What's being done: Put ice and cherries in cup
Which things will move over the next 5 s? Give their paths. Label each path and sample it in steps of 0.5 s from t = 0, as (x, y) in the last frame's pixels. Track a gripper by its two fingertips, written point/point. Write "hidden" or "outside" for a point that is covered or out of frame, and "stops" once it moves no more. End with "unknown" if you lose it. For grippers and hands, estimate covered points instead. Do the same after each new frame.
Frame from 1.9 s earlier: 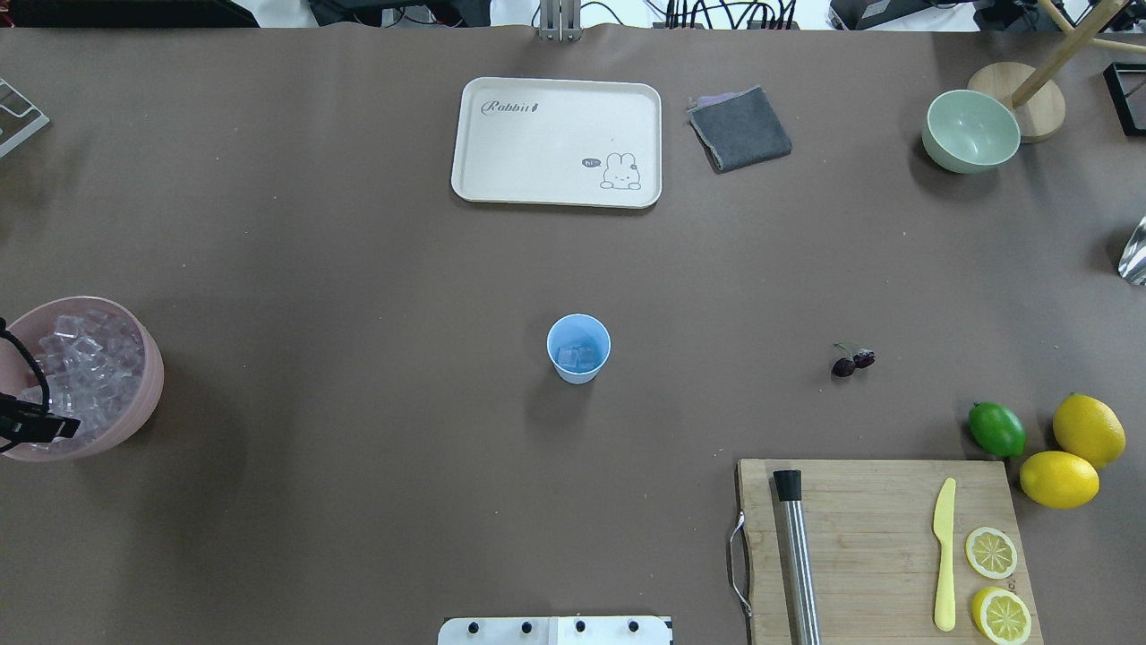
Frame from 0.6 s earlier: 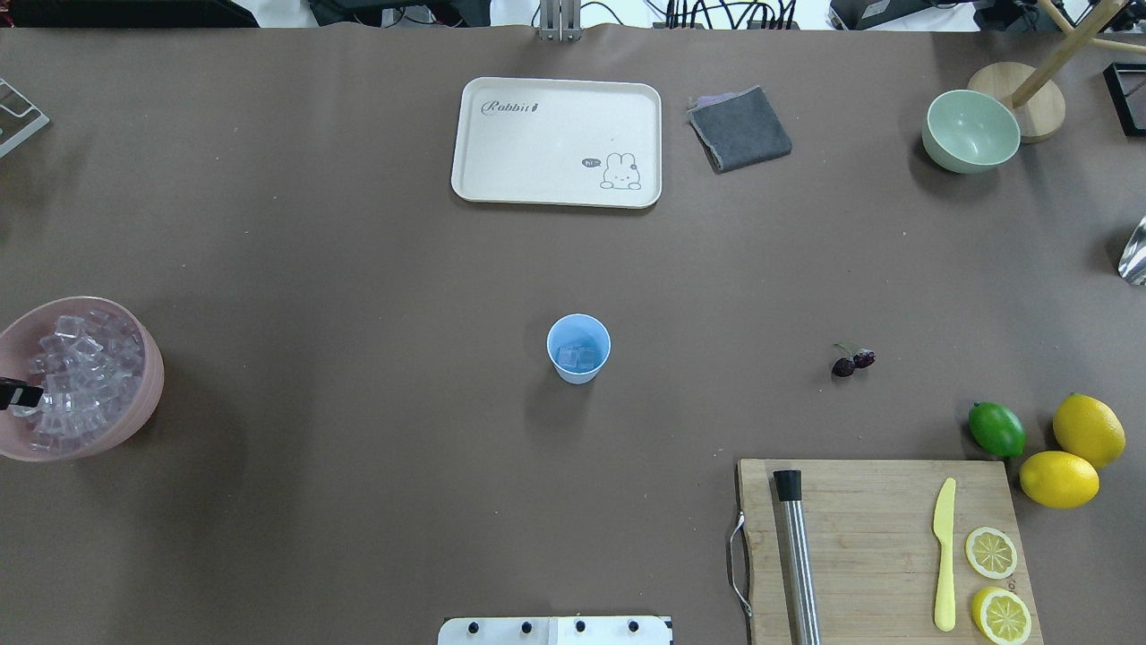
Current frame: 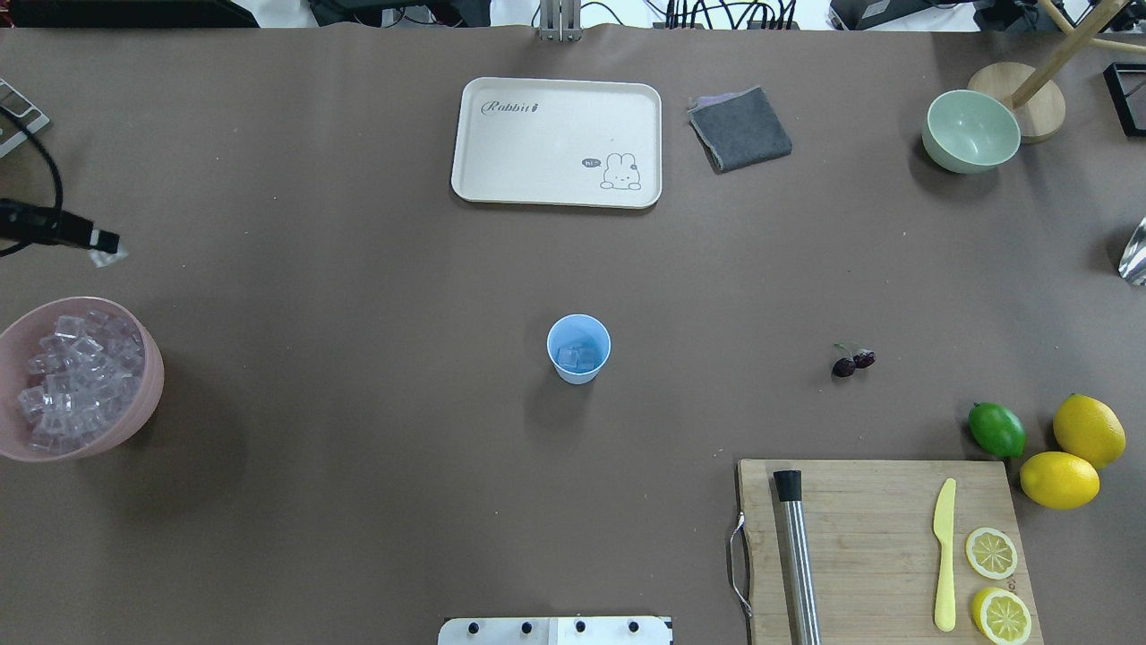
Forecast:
clear ice cube: (107, 254) (352, 218) (515, 279) (577, 315) (587, 332) (583, 340) (578, 347) (572, 353) stops
robot's left gripper: (106, 243)/(120, 244) (362, 207)/(377, 203) (530, 271)/(547, 267) (571, 305)/(587, 302) (569, 317)/(587, 314) (519, 326)/(587, 316) (362, 247)/(438, 244) (140, 154)/(219, 156) (64, 117)/(144, 121) (42, 104)/(124, 107) (39, 105)/(121, 107)
robot's right gripper: outside outside outside outside outside outside (1082, 167)/outside (904, 246)/(961, 220) (821, 323)/(864, 285) (816, 341)/(850, 298) (836, 362)/(865, 316)

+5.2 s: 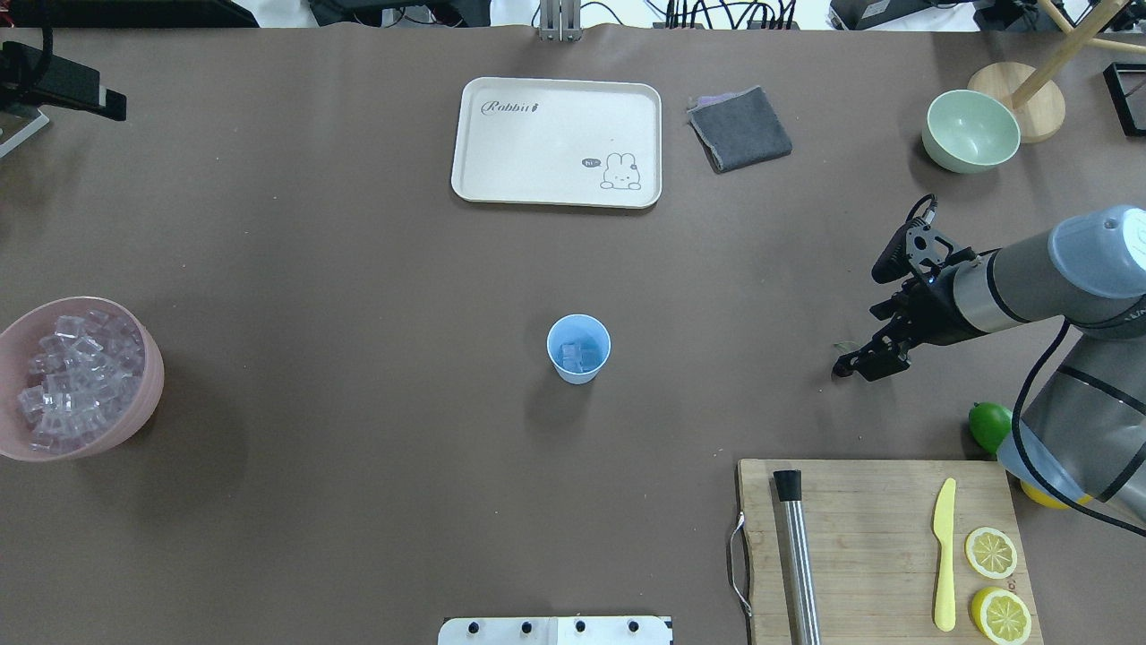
pair of dark cherries: (852, 362) (852, 362) (852, 362) (854, 361) (854, 360) (853, 354) (830, 320) (729, 302) (623, 326) (588, 359) (574, 364)
robot's left gripper: (38, 106)/(120, 108) (29, 114)/(111, 116) (24, 120)/(107, 121) (22, 123)/(104, 125) (20, 125)/(103, 126) (20, 125)/(103, 126) (20, 126)/(103, 127) (20, 127)/(103, 128) (21, 130)/(103, 130) (21, 135)/(103, 135) (18, 152)/(98, 150)
robot's right gripper: (841, 363)/(869, 317) (855, 364)/(885, 317) (852, 363)/(877, 326) (852, 359)/(869, 334) (856, 350)/(860, 344) (853, 344)/(855, 341) (832, 308)/(834, 305) (734, 280)/(736, 278) (622, 307)/(625, 306) (576, 356)/(579, 354) (572, 348)/(575, 347)

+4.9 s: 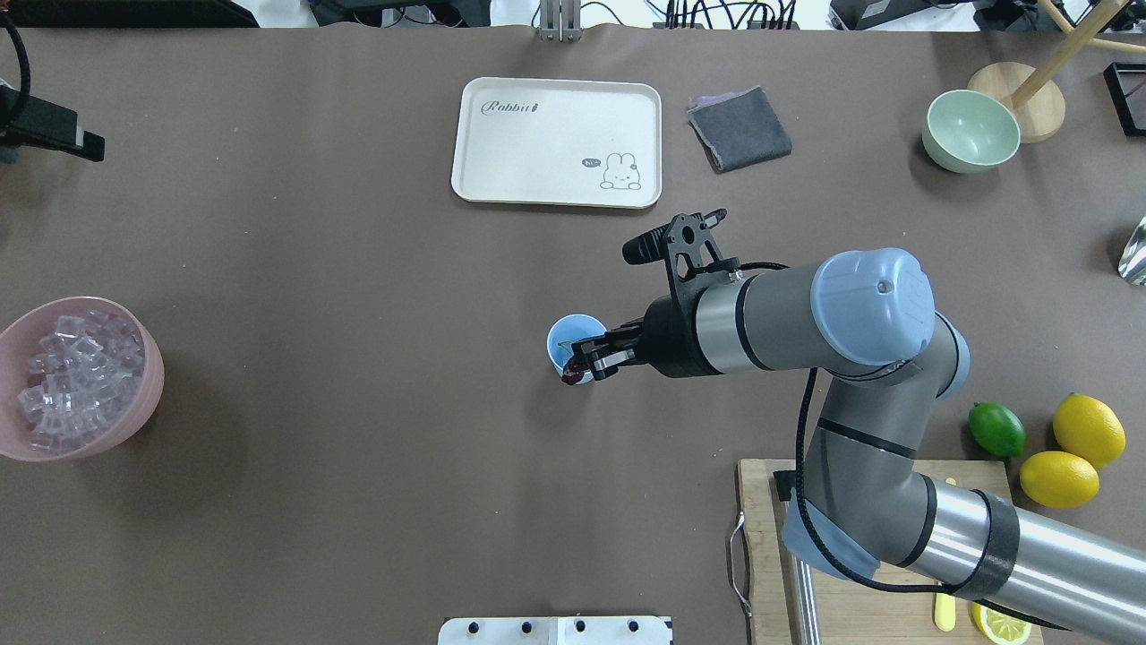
pair of dark cherries: (575, 369) (572, 347) (578, 337) (580, 347) (577, 356) stops
robot's left gripper: (19, 151)/(99, 149) (18, 154)/(97, 152) (21, 151)/(100, 149) (23, 151)/(102, 149) (24, 150)/(103, 148) (12, 147)/(92, 145) outside/(55, 139) outside outside outside outside
robot's right gripper: (573, 354)/(576, 352) (567, 329)/(571, 328) (578, 319)/(581, 318) (578, 329)/(583, 327) (557, 339)/(604, 319) (606, 296)/(667, 276) (800, 227)/(863, 207) (1078, 200)/outside outside outside outside

